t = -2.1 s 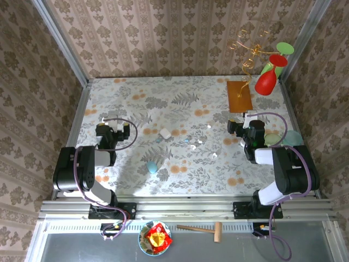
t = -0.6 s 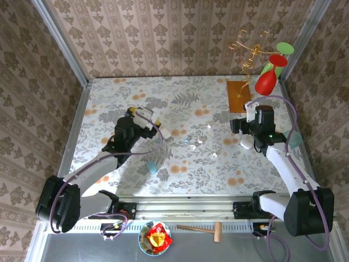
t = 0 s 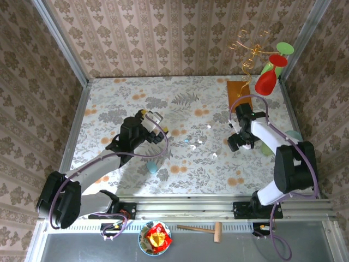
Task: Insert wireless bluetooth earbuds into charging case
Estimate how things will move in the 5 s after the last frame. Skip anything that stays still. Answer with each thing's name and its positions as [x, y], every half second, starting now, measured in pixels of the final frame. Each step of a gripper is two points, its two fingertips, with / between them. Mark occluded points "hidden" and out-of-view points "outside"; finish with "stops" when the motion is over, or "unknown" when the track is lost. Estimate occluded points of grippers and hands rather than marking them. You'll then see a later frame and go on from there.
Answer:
white oval charging case: [246, 143] [246, 144] [247, 145] [248, 147] [246, 151] hidden hidden hidden hidden hidden hidden
robot's right gripper: [235, 147]/[250, 139] [237, 145]/[248, 138] [239, 145]/[247, 139] [238, 148]/[251, 140] [233, 154]/[244, 147] [230, 144]/[248, 146] [243, 150]/[256, 162] [241, 143]/[252, 154] [238, 145]/[247, 151] [227, 145]/[234, 147] [220, 147]/[228, 147]

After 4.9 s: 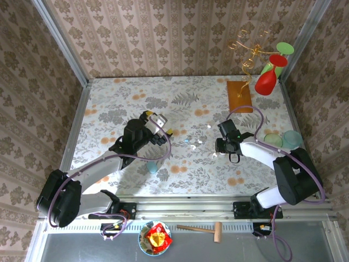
white oval charging case: hidden hidden hidden hidden [207, 128] [193, 127] [185, 127] [185, 127] [185, 127] [184, 126] [182, 125]
robot's left gripper: [155, 114]/[171, 128] [155, 114]/[171, 128] [156, 114]/[172, 128] [161, 113]/[175, 128] [168, 115]/[179, 131] [180, 120]/[184, 138] [184, 122]/[185, 136] [185, 124]/[185, 134] [186, 126]/[185, 134] [185, 125]/[185, 132] [183, 123]/[182, 129]
robot's right gripper: [219, 146]/[227, 146] [219, 148]/[229, 149] [220, 152]/[227, 152] [220, 147]/[226, 147] [205, 134]/[210, 130] [193, 133]/[195, 127] [188, 134]/[189, 127] [187, 134]/[187, 127] [188, 134]/[188, 127] [188, 136]/[188, 124] [188, 128]/[190, 116]

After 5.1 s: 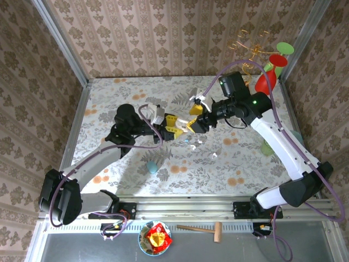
white oval charging case: [182, 124] [179, 120] [174, 117] [166, 115] [166, 116] [167, 116] stops
white earbud: hidden hidden [209, 126] hidden hidden hidden [209, 126] [209, 126] [208, 127] [206, 131] [207, 133]
robot's left gripper: [182, 124]/[182, 131] [181, 125]/[181, 132] [170, 115]/[171, 121] [164, 116]/[166, 122] [164, 116]/[167, 122] [166, 117]/[168, 123] stops
robot's right gripper: [187, 125]/[190, 113] [186, 121]/[191, 106] [188, 119]/[196, 103] [197, 118]/[211, 112] [207, 122]/[222, 121] [203, 122]/[214, 121] [203, 122]/[213, 122] [201, 119]/[210, 119] [198, 123]/[206, 123] [195, 129]/[205, 127] [206, 126]/[213, 129]

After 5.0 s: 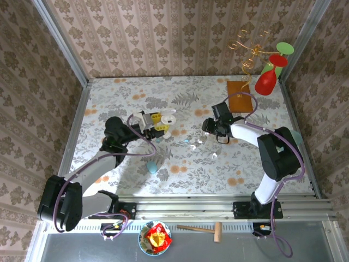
white oval charging case: [168, 118] [168, 118] [168, 118] [169, 118] [169, 118] [170, 118] [170, 118] [171, 117] [173, 118] [179, 119] [182, 121]
robot's left gripper: [167, 118]/[169, 124] [167, 118]/[169, 124] [167, 118]/[170, 124] [167, 118]/[170, 124] [168, 118]/[170, 124] [169, 119]/[171, 125] [169, 119]/[171, 125] [169, 117]/[172, 123] [171, 118]/[173, 124] [178, 120]/[180, 125] [182, 122]/[184, 128]
robot's right gripper: [206, 126]/[213, 129] [207, 126]/[212, 128] [206, 129]/[210, 131] [205, 130]/[208, 132] [206, 130]/[208, 132] [215, 132]/[217, 132] [219, 133]/[221, 133] [220, 135]/[222, 134] [208, 127]/[211, 127] [189, 122]/[191, 122] [183, 119]/[185, 119]

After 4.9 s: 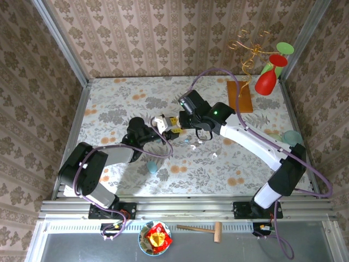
white oval charging case: [182, 121] hidden hidden [177, 116] [175, 116] [175, 116] [176, 116] [176, 116] [176, 116] [175, 116] [161, 109]
white earbud: hidden hidden hidden [176, 119] [173, 117] [173, 118] [173, 118] [173, 118] [173, 118] [173, 118] [160, 112]
white earbud: [200, 141] [200, 141] [200, 141] [200, 141] [200, 141] hidden hidden hidden [193, 136] [194, 135] hidden
robot's left gripper: [182, 122]/[184, 128] [183, 121]/[185, 127] [183, 120]/[185, 126] [176, 118]/[179, 123] [174, 115]/[177, 121] [174, 116]/[177, 122] [174, 116]/[177, 122] [174, 116]/[177, 122] [174, 116]/[177, 122] [173, 116]/[176, 122] [160, 110]/[164, 115]
robot's right gripper: [183, 119]/[186, 119] [181, 120]/[183, 120] [176, 121]/[184, 120] [195, 121]/[207, 121] [200, 135]/[209, 140] [194, 139]/[201, 144] [195, 134]/[200, 137] [196, 134]/[201, 137] [191, 130]/[196, 132] [191, 131]/[196, 132] [190, 134]/[196, 132]

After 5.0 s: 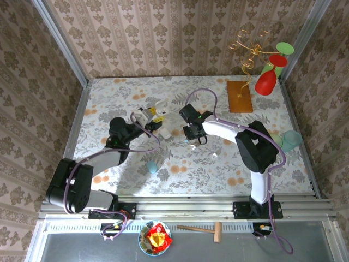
white oval charging case: [161, 109] [160, 108] [160, 108] [161, 110] [164, 112] [167, 116] [169, 117] stops
white earbud: [160, 112] [158, 111] [158, 111] [160, 113] [162, 115] [165, 118] stops
white earbud: hidden [196, 138] hidden hidden hidden [170, 120] stops
robot's left gripper: [160, 110]/[164, 115] [159, 109]/[163, 114] [159, 109]/[163, 114] [159, 110]/[163, 115] [162, 112]/[165, 117] [167, 116]/[170, 122] stops
robot's right gripper: [190, 134]/[196, 132] [193, 132]/[198, 130] [193, 136]/[197, 134] [194, 136]/[197, 135] [193, 128]/[196, 127] [174, 119]/[176, 118] [173, 115]/[174, 114] [173, 115]/[174, 114] [172, 115]/[175, 113] [172, 113]/[180, 108] [171, 106]/[183, 104]

